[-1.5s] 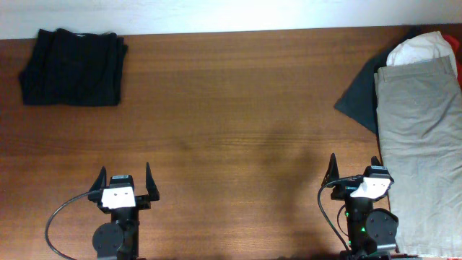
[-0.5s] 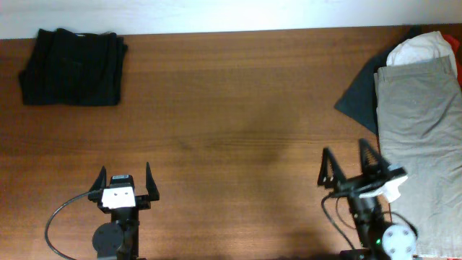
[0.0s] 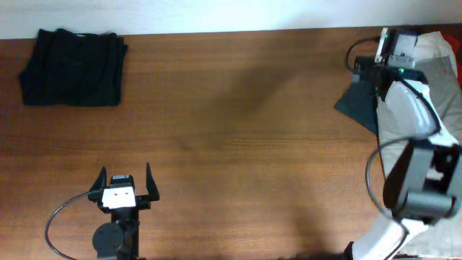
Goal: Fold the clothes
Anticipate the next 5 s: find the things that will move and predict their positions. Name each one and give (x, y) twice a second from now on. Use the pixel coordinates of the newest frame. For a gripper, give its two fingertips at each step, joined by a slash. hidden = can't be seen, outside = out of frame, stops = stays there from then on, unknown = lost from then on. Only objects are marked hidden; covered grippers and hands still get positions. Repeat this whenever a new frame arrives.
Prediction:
khaki shorts: (424, 155) (425, 155) (425, 155) (429, 154) (411, 146) (295, 131) (248, 140) (252, 133) (256, 127) (258, 122) (258, 120)
left gripper: (103, 166)/(148, 162) (103, 166)/(148, 162) (103, 166)/(148, 162) (103, 166)/(148, 162) (103, 166)/(148, 162) (103, 166)/(148, 162) (103, 166)/(148, 162) (103, 166)/(148, 162) (103, 166)/(148, 162) (103, 166)/(148, 162) (93, 144)/(143, 143)
right gripper: (357, 77)/(359, 61) (362, 84)/(366, 68) (368, 92)/(372, 76) (379, 93)/(382, 80) (360, 89)/(362, 80) (233, 101)/(233, 89) (265, 112)/(265, 92) (297, 109)/(297, 95) (328, 105)/(329, 98) (362, 71)/(366, 60) (378, 59)/(383, 46)

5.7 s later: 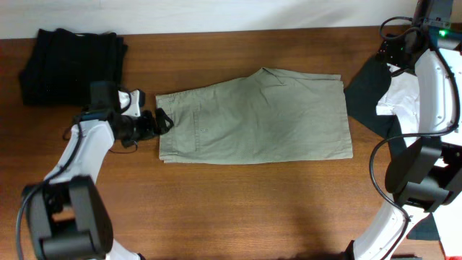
khaki shorts: (258, 120) (258, 120) (207, 121) (194, 122) (206, 122) (219, 123) (224, 123) (224, 123) (227, 126) (229, 130) (230, 131)
left gripper: (160, 108)/(173, 125) (167, 108)/(185, 124) (123, 98)/(127, 112) (135, 98)/(133, 110) (185, 104)/(182, 113) (234, 110)/(232, 117) (259, 103)/(256, 108) (252, 94)/(247, 100) (255, 125)/(248, 135) (220, 102)/(218, 120) (189, 93)/(199, 113)

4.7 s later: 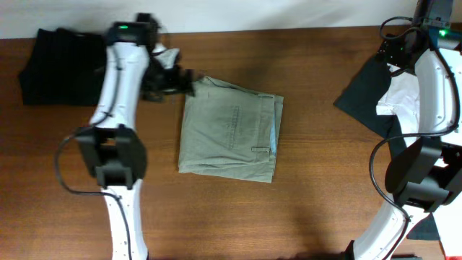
khaki shorts: (230, 131) (231, 131) (199, 95) (112, 56) (92, 52) (84, 62) stops
left gripper: (192, 72)/(194, 94) (188, 107)/(203, 126) (165, 77)/(168, 87) (97, 48)/(97, 56) (68, 47)/(70, 55) (56, 63)/(58, 70) (53, 46)/(60, 65) (27, 23)/(35, 40) (29, 221)/(86, 182) (89, 183)/(144, 177) (116, 157)/(160, 160)

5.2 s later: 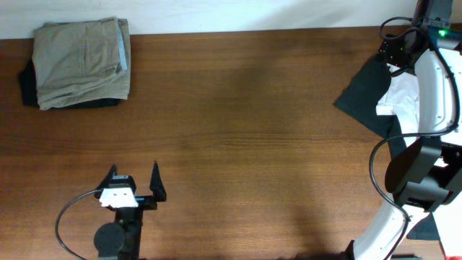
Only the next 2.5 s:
right gripper: (378, 59)/(384, 46) (378, 59)/(384, 46) outside (367, 135)/(414, 142) (328, 155)/(367, 156) (327, 155)/(367, 155)

